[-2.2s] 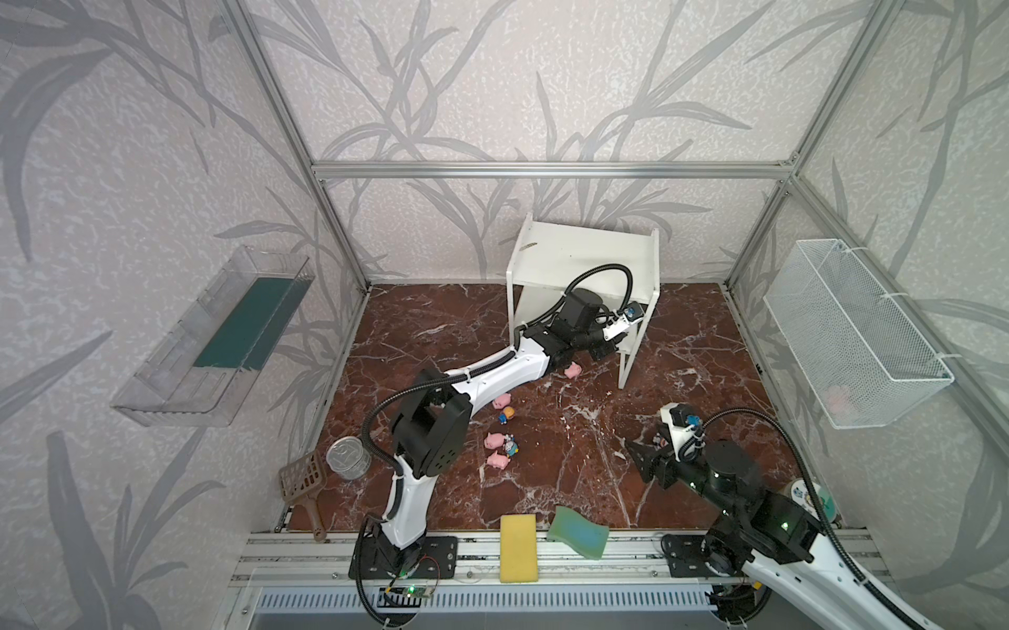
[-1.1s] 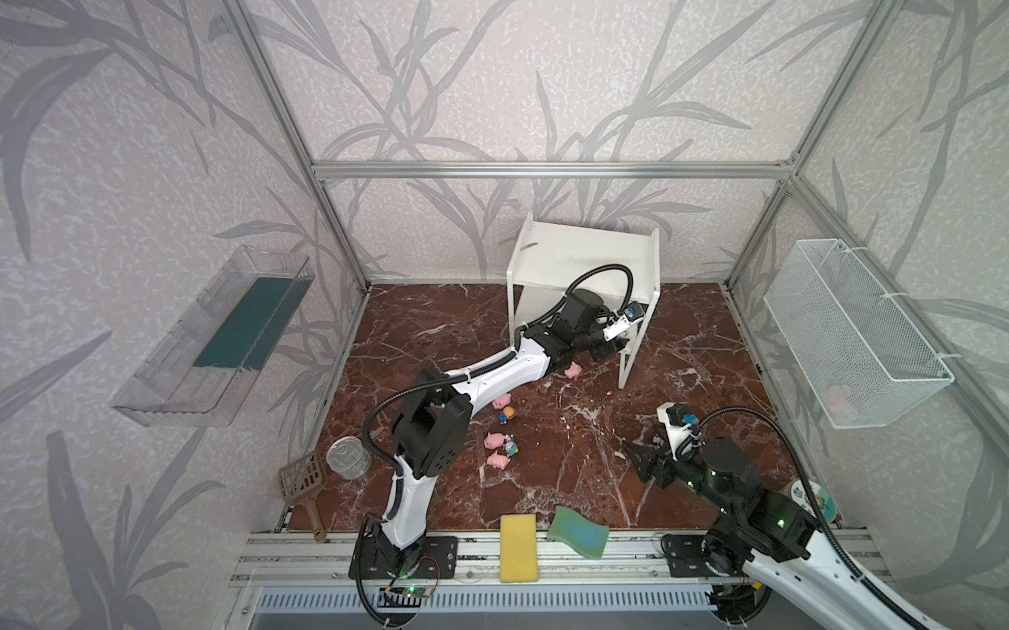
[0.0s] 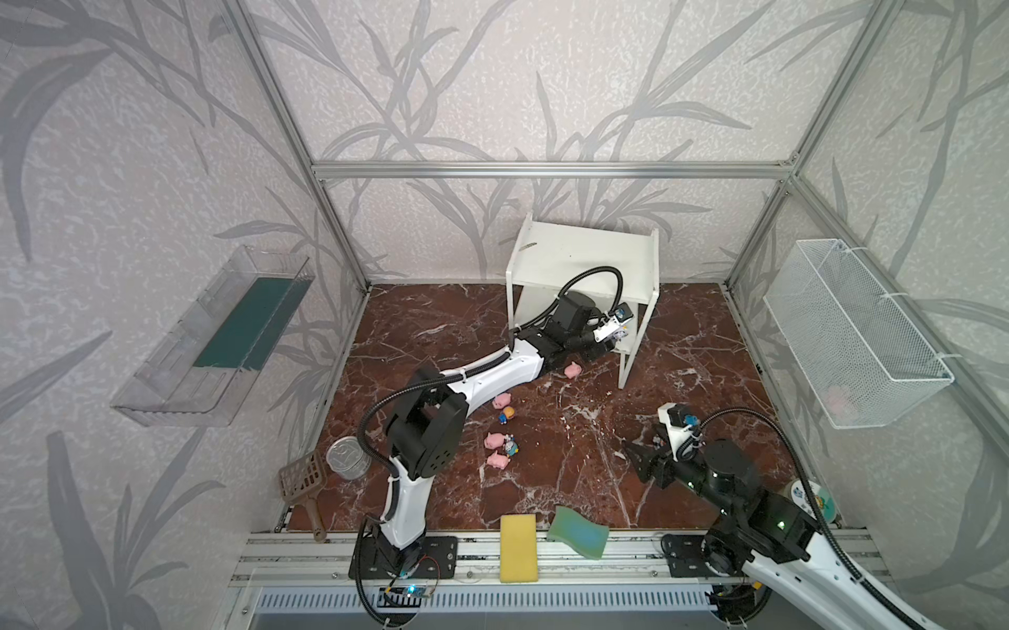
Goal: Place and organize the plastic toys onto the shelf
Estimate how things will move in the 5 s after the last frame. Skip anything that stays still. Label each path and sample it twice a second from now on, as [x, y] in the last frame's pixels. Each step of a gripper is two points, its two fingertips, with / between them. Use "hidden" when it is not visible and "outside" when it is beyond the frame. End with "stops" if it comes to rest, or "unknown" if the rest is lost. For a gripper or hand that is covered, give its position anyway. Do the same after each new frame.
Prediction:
left gripper: [607, 331]/[620, 346] [602, 333]/[613, 350] [593, 343]/[605, 360] [573, 379]/[586, 393] [554, 395]/[567, 406] [545, 398]/[560, 409] [541, 403]/[555, 414] stops
right gripper: [621, 447]/[632, 438] [623, 447]/[633, 438] [628, 447]/[637, 437] [643, 447]/[650, 432] [641, 445]/[647, 429] [632, 438]/[637, 421] [602, 430]/[607, 413] [560, 444]/[561, 427] [572, 447]/[577, 430] [571, 447]/[575, 430] [564, 444]/[569, 430]

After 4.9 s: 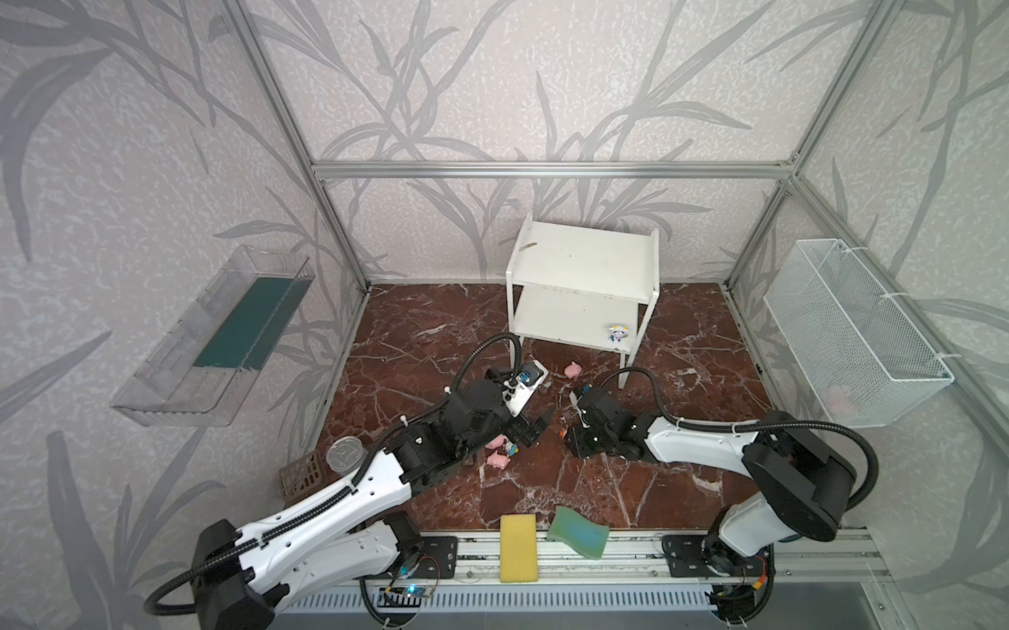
orange-maned figurine: [569, 436] [566, 436] [564, 435] [562, 436] [561, 435] [562, 427] [565, 427] [566, 425] [567, 425] [568, 423] [567, 412]
left gripper: [536, 409]/[550, 421] [536, 409]/[550, 421] [536, 409]/[550, 421] [537, 412]/[551, 423] [542, 421]/[556, 431] [551, 428]/[565, 438] [555, 429]/[569, 439] [563, 417]/[572, 436] [566, 417]/[574, 432] [568, 417]/[573, 429] [568, 408]/[573, 417]

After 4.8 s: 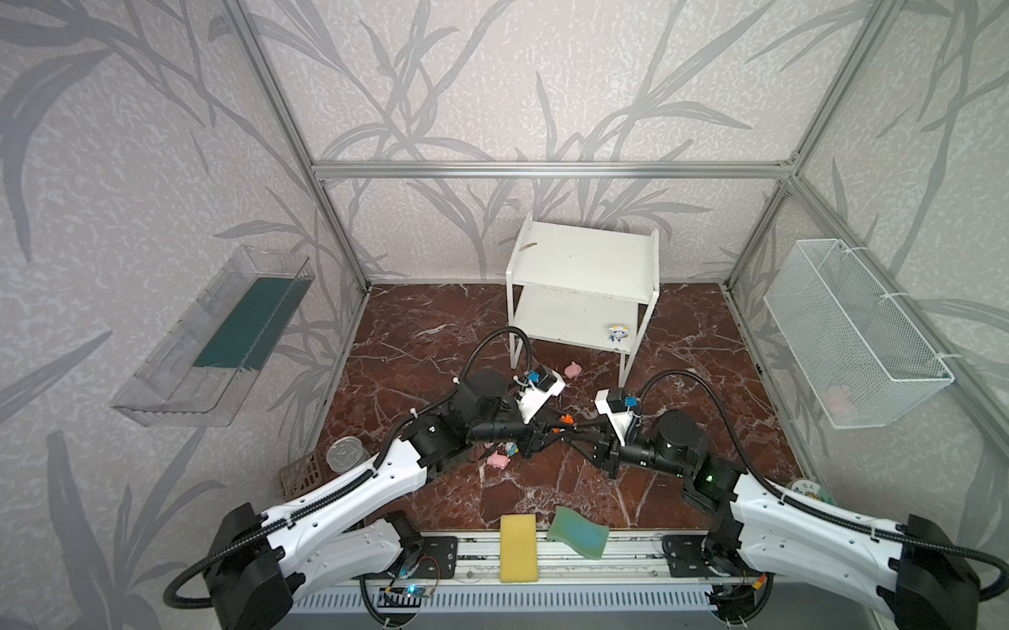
orange-maned figurine: [568, 422] [566, 400] [591, 364] [599, 343] [601, 336] stops
left gripper: [568, 417]/[572, 427] [569, 397]/[574, 406] [594, 361]/[599, 370] [598, 340]/[604, 349] [598, 333]/[604, 342] [598, 330]/[604, 340] [598, 329]/[604, 339] [596, 329]/[603, 339] [591, 326]/[602, 342] stops
right gripper: [563, 439]/[574, 422] [574, 450]/[588, 421] [605, 450]/[620, 438] [613, 450]/[625, 440] stops

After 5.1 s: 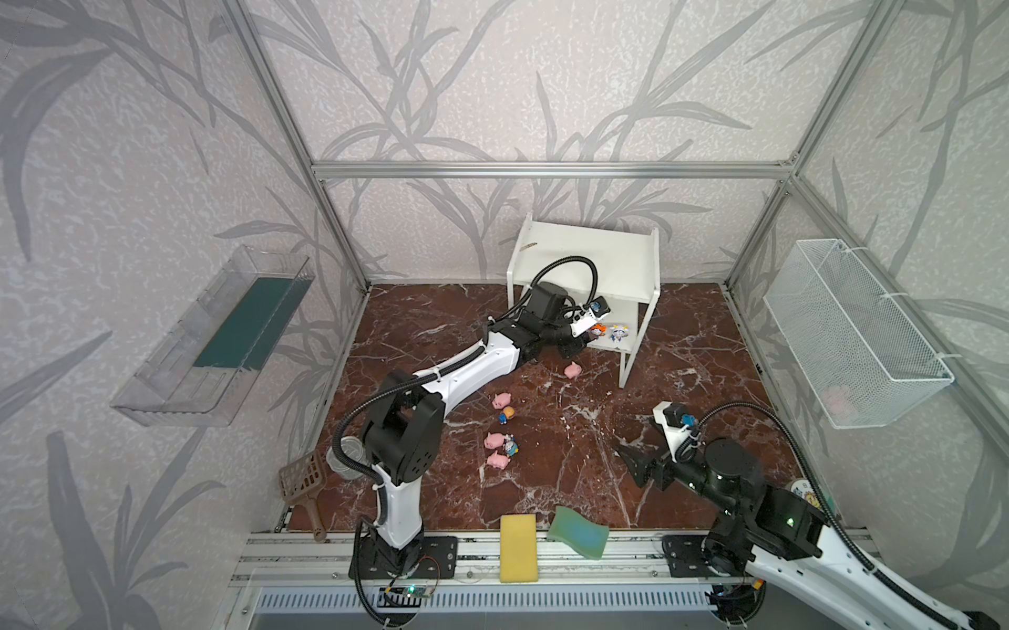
left gripper: [587, 326]/[598, 342] [587, 326]/[598, 342] [575, 332]/[587, 346] [527, 376]/[539, 386] [483, 399]/[499, 405] [469, 404]/[485, 408] [468, 405]/[484, 409] [471, 403]/[487, 407] stops
right gripper: [616, 452]/[627, 443] [616, 452]/[627, 443] [610, 450]/[621, 439] [575, 457]/[590, 447] [538, 448]/[549, 437] [520, 445]/[529, 434] [511, 450]/[520, 437] [510, 450]/[519, 436] [530, 449]/[534, 435] [521, 448]/[527, 434] [506, 445]/[514, 432]

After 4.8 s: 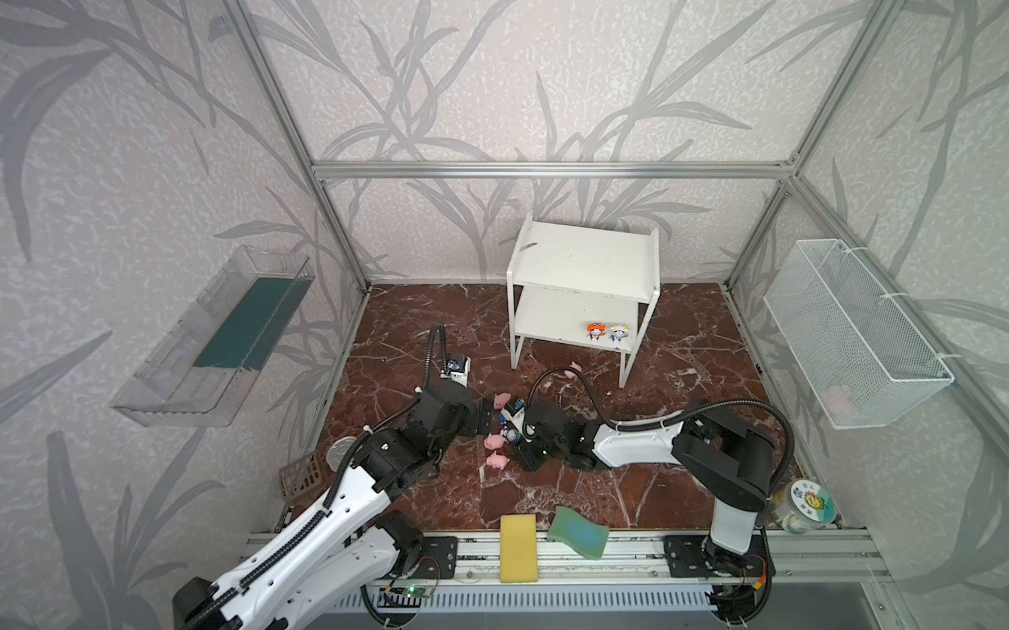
teal figurine: [511, 435] [506, 433] [506, 430] [511, 428] [515, 427] [547, 436] [560, 445] [561, 448] [561, 451] [555, 438] [550, 425]
left gripper: [478, 398]/[494, 403] [478, 398]/[494, 403] [478, 398]/[494, 403] [478, 398]/[494, 403] [479, 398]/[495, 403] [504, 404]/[519, 411] [541, 438]/[555, 450] [555, 449]/[567, 465] [558, 451]/[564, 461] [553, 442]/[558, 449] [548, 431]/[554, 436]
right gripper: [508, 447]/[515, 433] [503, 441]/[511, 430] [506, 436]/[512, 427] [512, 435]/[518, 426] [517, 433]/[523, 425] [551, 442]/[554, 435] [565, 449]/[568, 442] [566, 454]/[569, 445] [566, 458]/[570, 444] [567, 452]/[574, 434] [557, 433]/[563, 416]

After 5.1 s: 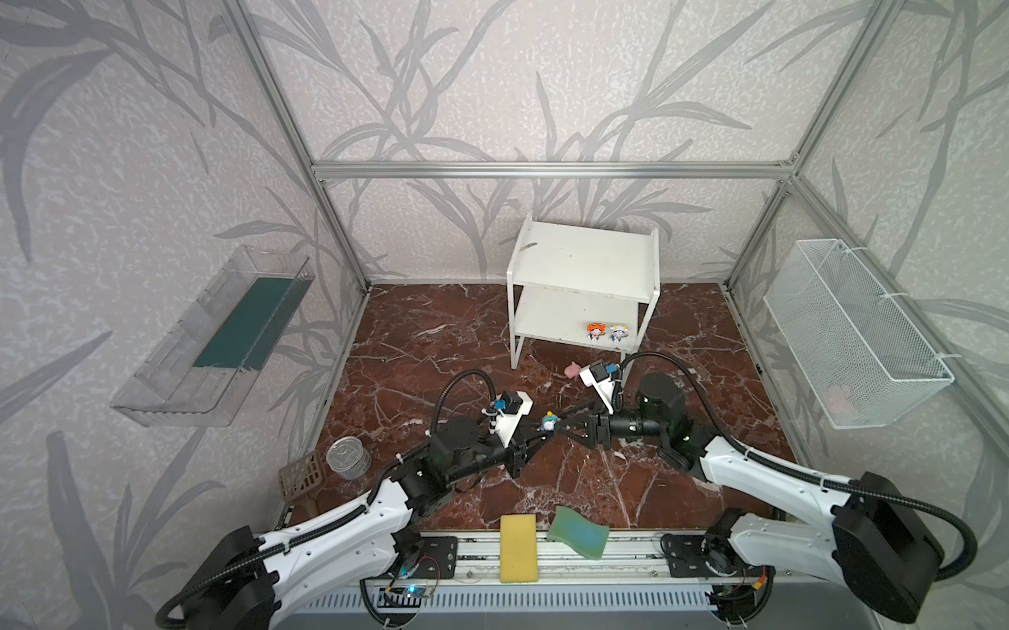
teal figurine: [549, 422] [538, 413] [538, 415] [545, 416] [557, 436] [567, 458] [569, 460] [569, 461] [567, 458] [565, 431] [568, 397]
left gripper: [547, 428]/[553, 433] [538, 421]/[544, 424] [535, 421]/[543, 425] [527, 419]/[542, 433] [526, 410]/[545, 429] [550, 430]/[560, 449] [563, 446]/[569, 461] [566, 449]/[571, 458] [567, 447]/[571, 455] [565, 422]/[569, 428] [566, 389]/[571, 395]
right gripper: [555, 428]/[560, 413] [541, 419]/[545, 406] [538, 418]/[542, 409] [544, 417]/[547, 409] [555, 438]/[558, 429] [565, 460]/[567, 450] [567, 465]/[569, 454] [566, 466]/[569, 455] [565, 466]/[570, 451] [572, 460]/[582, 429] [594, 449]/[612, 421]

